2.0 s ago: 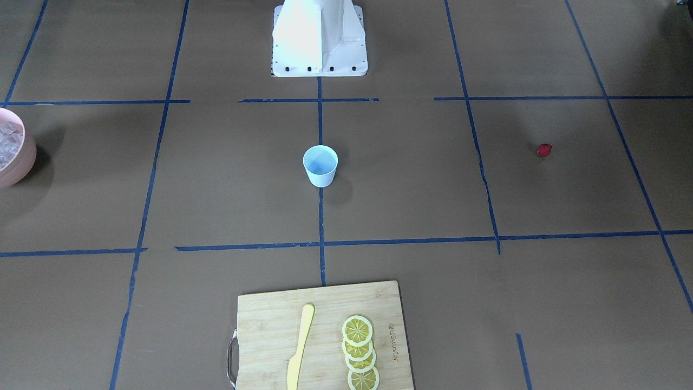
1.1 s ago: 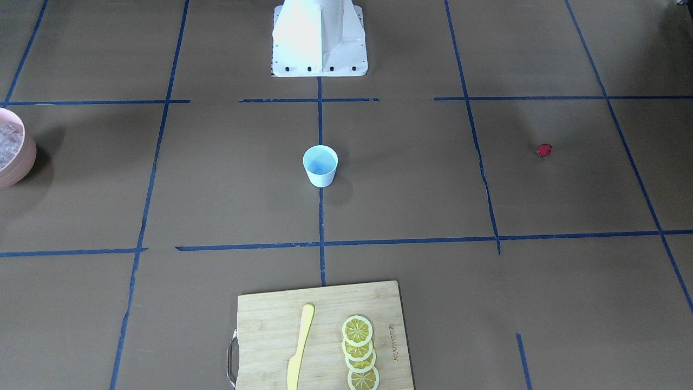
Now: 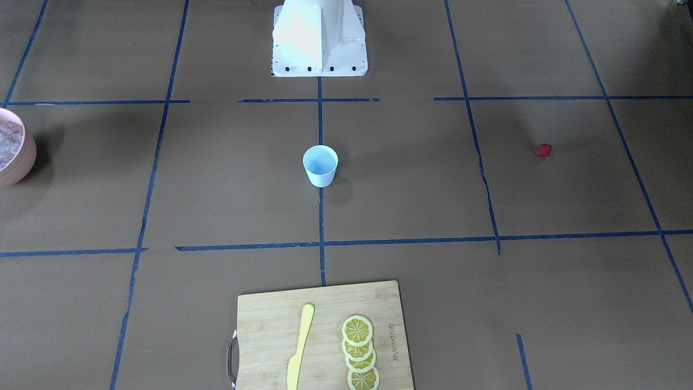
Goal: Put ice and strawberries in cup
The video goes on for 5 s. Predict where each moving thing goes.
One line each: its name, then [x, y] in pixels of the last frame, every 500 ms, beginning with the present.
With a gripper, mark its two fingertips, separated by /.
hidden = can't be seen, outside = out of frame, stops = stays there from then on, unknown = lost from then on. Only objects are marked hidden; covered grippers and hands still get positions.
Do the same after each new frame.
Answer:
clear ice cube: hidden hidden hidden hidden hidden hidden hidden hidden hidden [74, 148] [151, 144]
left gripper: outside outside outside outside outside outside outside outside outside [67, 154]/[82, 148] [145, 149]/[160, 145]

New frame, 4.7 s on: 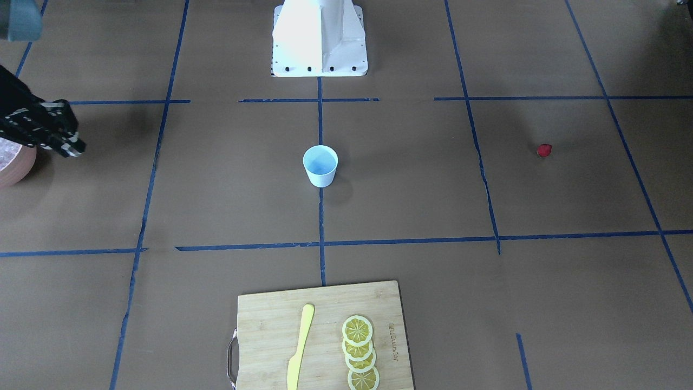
clear ice cube: [74, 148] [194, 142] [312, 136] [323, 151] [322, 158] [321, 163] [319, 169] stops
left gripper: [67, 154]/[82, 148] [187, 147]/[202, 144] [305, 140]/[321, 139] [316, 155]/[331, 154] [264, 159]/[284, 158] [203, 161]/[229, 161] [142, 163]/[174, 163] [46, 150]/[83, 148] [4, 142]/[30, 139] [0, 141]/[6, 136] outside

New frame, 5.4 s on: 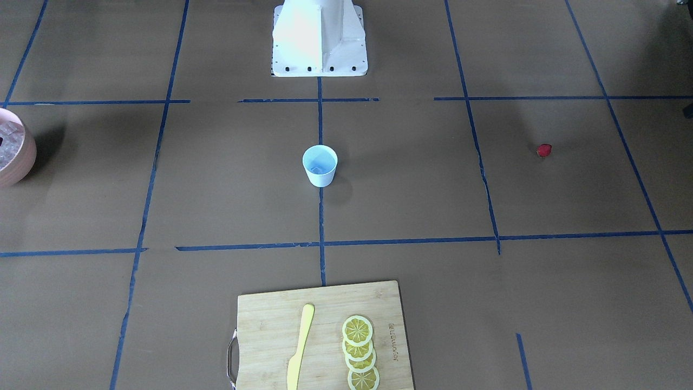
clear ice cube: hidden hidden hidden hidden hidden hidden [108, 146] [229, 151] [297, 157] [311, 164] [321, 169]
left gripper: outside outside outside outside outside outside [106, 147]/[117, 146] [226, 151]/[237, 151] [292, 153]/[305, 154] [303, 154]/[321, 156] [290, 156]/[311, 159]

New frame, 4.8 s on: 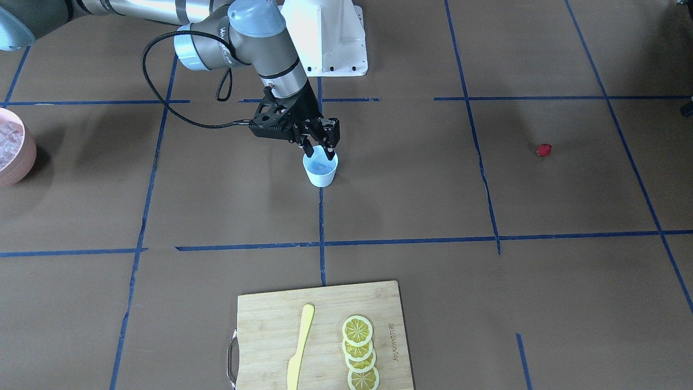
left gripper: [310, 155]/[330, 157] [255, 159]/[278, 163] [217, 161]/[241, 167] outside outside outside outside outside outside outside outside

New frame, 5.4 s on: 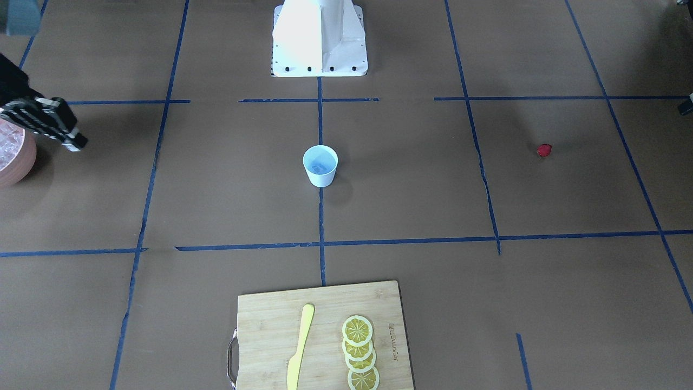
clear ice cube: [74, 145] [182, 145] [290, 145] [322, 152] [324, 162] [325, 167] stops
left gripper: [70, 146]/[83, 145] [178, 145]/[191, 146] [286, 144]/[298, 146] [312, 144]/[331, 147] [308, 145]/[335, 148] [272, 145]/[305, 151] [199, 146]/[234, 156] [133, 145]/[165, 155] [69, 143]/[96, 152] [4, 141]/[26, 150] [0, 141]/[22, 149]
right gripper: [681, 112]/[692, 117] [681, 112]/[692, 117] [680, 112]/[692, 117] [672, 114]/[692, 120] [660, 117]/[692, 124] [639, 124]/[677, 130] [606, 136]/[646, 141] [580, 143]/[618, 147] [556, 149]/[590, 152] [532, 155]/[563, 157] [537, 157]/[553, 158]

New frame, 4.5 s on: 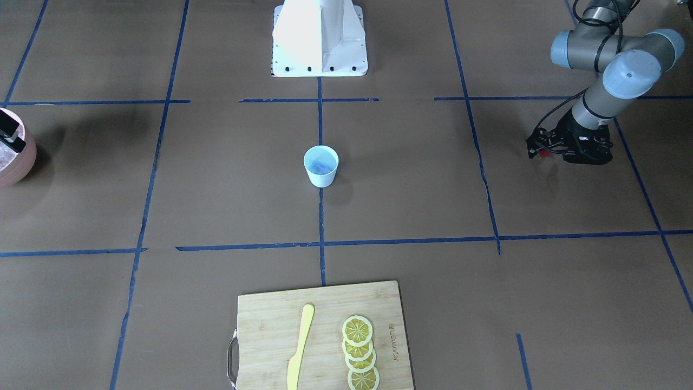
red strawberry: [544, 149] hidden hidden [468, 130] [362, 136] hidden hidden hidden hidden [327, 168] [327, 168]
right gripper: [531, 155]/[561, 157] [537, 157]/[552, 158] [510, 146]/[522, 147] [464, 136]/[475, 138] [355, 142]/[367, 144] [337, 149]/[349, 151] [319, 156]/[332, 158] [312, 158]/[332, 160] [308, 157]/[338, 160] [338, 157]/[376, 161] [396, 156]/[441, 164]

